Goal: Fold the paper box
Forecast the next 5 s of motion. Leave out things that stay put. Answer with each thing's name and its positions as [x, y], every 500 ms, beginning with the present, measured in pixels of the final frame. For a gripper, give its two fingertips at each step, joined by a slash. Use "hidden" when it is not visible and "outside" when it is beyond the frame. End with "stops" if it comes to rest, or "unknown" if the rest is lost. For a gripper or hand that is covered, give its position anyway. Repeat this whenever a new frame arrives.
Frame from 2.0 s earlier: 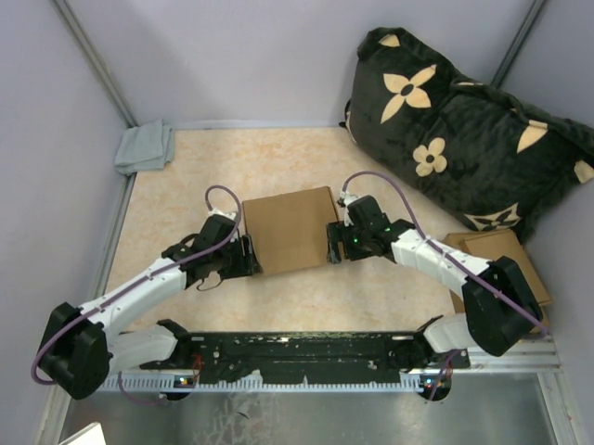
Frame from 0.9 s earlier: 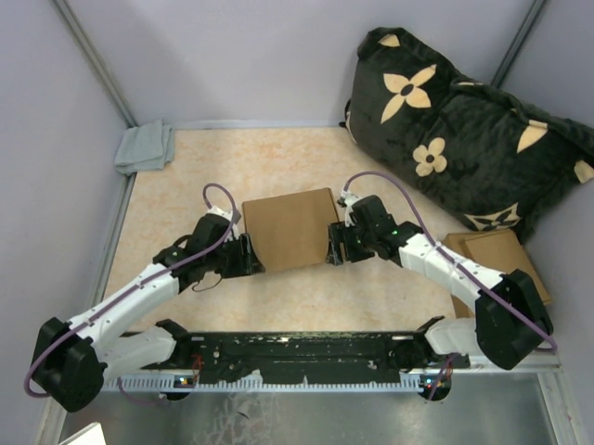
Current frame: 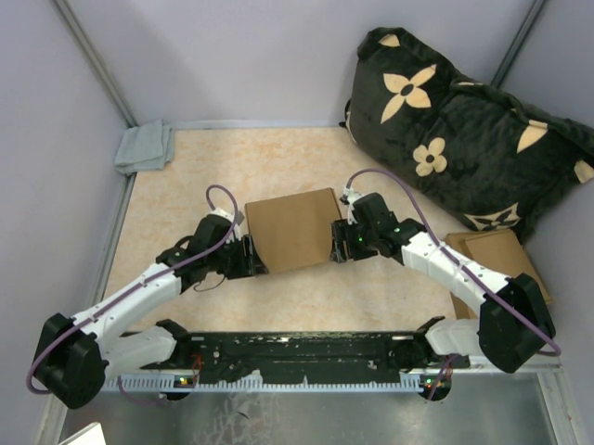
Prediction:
robot's left gripper: [256, 273]/[268, 271] [259, 274]/[270, 272] [258, 274]/[269, 271] [260, 276]/[269, 273] [263, 276]/[270, 273] [263, 276]/[269, 274] [266, 279]/[271, 276] [266, 280]/[271, 277] [261, 279]/[267, 276] [256, 278]/[262, 276] [254, 276]/[261, 274]

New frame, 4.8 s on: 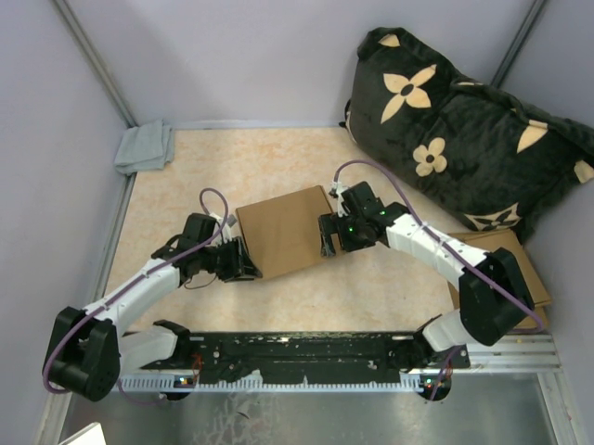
brown cardboard box: [287, 232] [287, 232] [287, 232] [287, 232] [288, 231] [289, 231] [291, 231] [294, 230] [301, 225] [298, 229] [297, 228]
robot's left gripper: [254, 276]/[261, 274] [255, 276]/[262, 274] [256, 276]/[262, 274] [255, 276]/[261, 274] [251, 273]/[256, 272] [244, 248]/[249, 247] [257, 228]/[261, 227] [262, 225]/[265, 223] [269, 222]/[269, 222] [265, 223]/[270, 221] [294, 209]/[300, 208]
robot's right gripper: [323, 254]/[349, 247] [323, 254]/[348, 248] [323, 253]/[347, 247] [325, 256]/[347, 250] [327, 257]/[348, 251] [331, 244]/[351, 240] [297, 274]/[297, 274] [274, 270]/[274, 270] [268, 259]/[268, 259] [288, 251]/[288, 251] [336, 265]/[336, 265]

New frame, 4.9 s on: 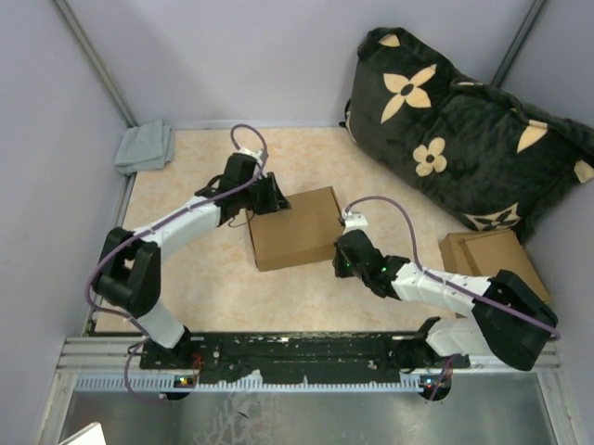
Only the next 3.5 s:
brown cardboard box: [296, 229] [301, 226] [301, 229] [298, 233] [295, 233] [291, 241] [292, 251] [292, 251]
robot's left gripper: [284, 207]/[290, 206] [305, 212]/[308, 212] [309, 213]/[310, 213] [284, 215]/[297, 214] [240, 240]/[259, 237] [243, 254]/[259, 251] [235, 245]/[255, 241] [220, 229]/[249, 226]
robot's right gripper: [334, 261]/[334, 261] [333, 258]/[333, 258] [333, 248]/[333, 248] [332, 221]/[359, 221] [327, 228]/[347, 227] [325, 246]/[338, 245] [334, 250]/[363, 247] [336, 226]/[369, 223]

